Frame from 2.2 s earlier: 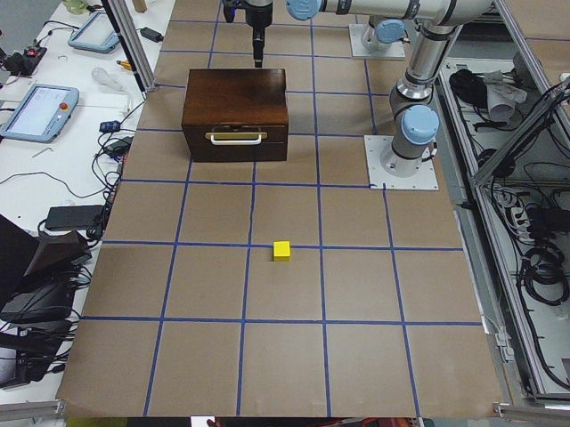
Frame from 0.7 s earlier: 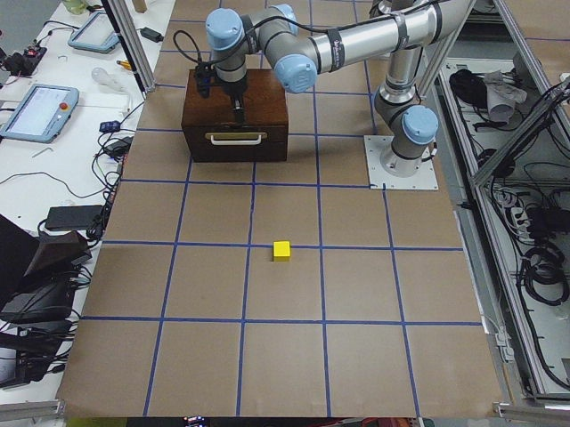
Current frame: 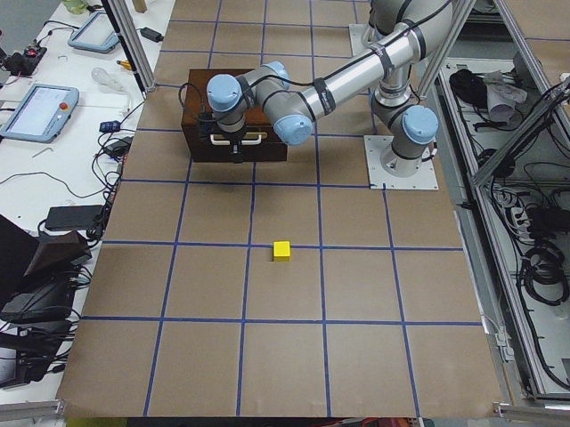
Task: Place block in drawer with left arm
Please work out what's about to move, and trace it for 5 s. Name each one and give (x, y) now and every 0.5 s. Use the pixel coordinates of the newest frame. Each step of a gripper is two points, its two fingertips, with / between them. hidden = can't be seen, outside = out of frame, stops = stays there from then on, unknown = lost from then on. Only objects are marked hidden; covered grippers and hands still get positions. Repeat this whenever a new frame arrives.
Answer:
wooden drawer with white handle: (236, 126) (236, 126) (236, 126) (236, 127) (236, 127) (236, 131) (236, 136) (236, 141) (236, 147) stops
robot's left gripper: (240, 160)/(238, 136) (240, 163)/(239, 139) (239, 165)/(238, 141) (238, 167)/(238, 143) (237, 169)/(237, 145) (236, 174)/(236, 150) (237, 183)/(236, 159) (238, 191)/(237, 167) (240, 198)/(239, 173) stops

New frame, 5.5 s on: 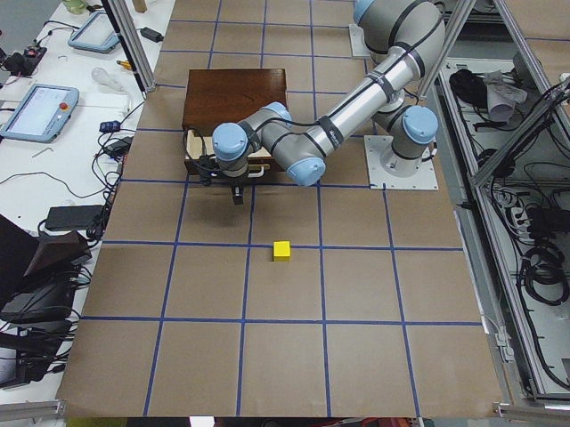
robot's left gripper: (239, 199)/(237, 174) (247, 211)/(249, 184) (262, 236)/(279, 212) (266, 249)/(290, 235) (269, 251)/(296, 246) (269, 250)/(294, 246) (268, 250)/(294, 248) (268, 251)/(294, 250) (270, 252)/(293, 251) (271, 253)/(291, 252) (272, 252)/(288, 252)

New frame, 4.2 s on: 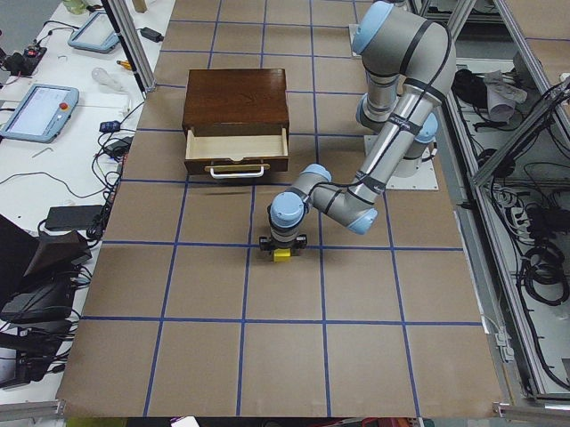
yellow block: (281, 251) (279, 250) (276, 249) (267, 225) (255, 189) (246, 163) (242, 151) stops
robot's left gripper: (270, 252)/(293, 251) (273, 253)/(289, 252) (269, 251)/(285, 251) (256, 225)/(273, 225) (240, 174)/(257, 174) (235, 146)/(251, 144) (233, 143)/(249, 142) (233, 146)/(249, 145) (233, 148)/(248, 147) (232, 147)/(248, 146) (228, 146)/(250, 144)

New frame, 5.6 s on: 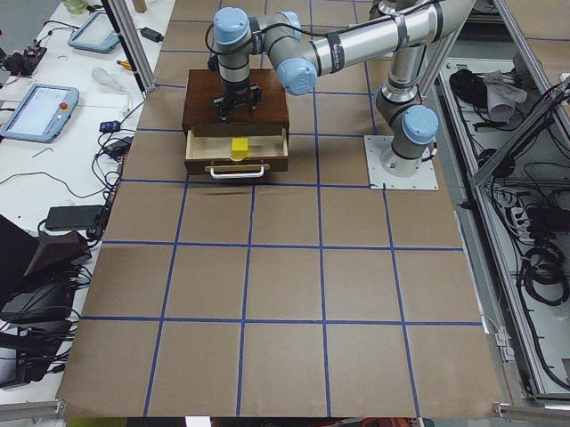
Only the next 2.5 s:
robot's left gripper: (227, 125)/(249, 118) (237, 104)/(253, 93) (243, 85)/(252, 69) (249, 62)/(252, 45) stops

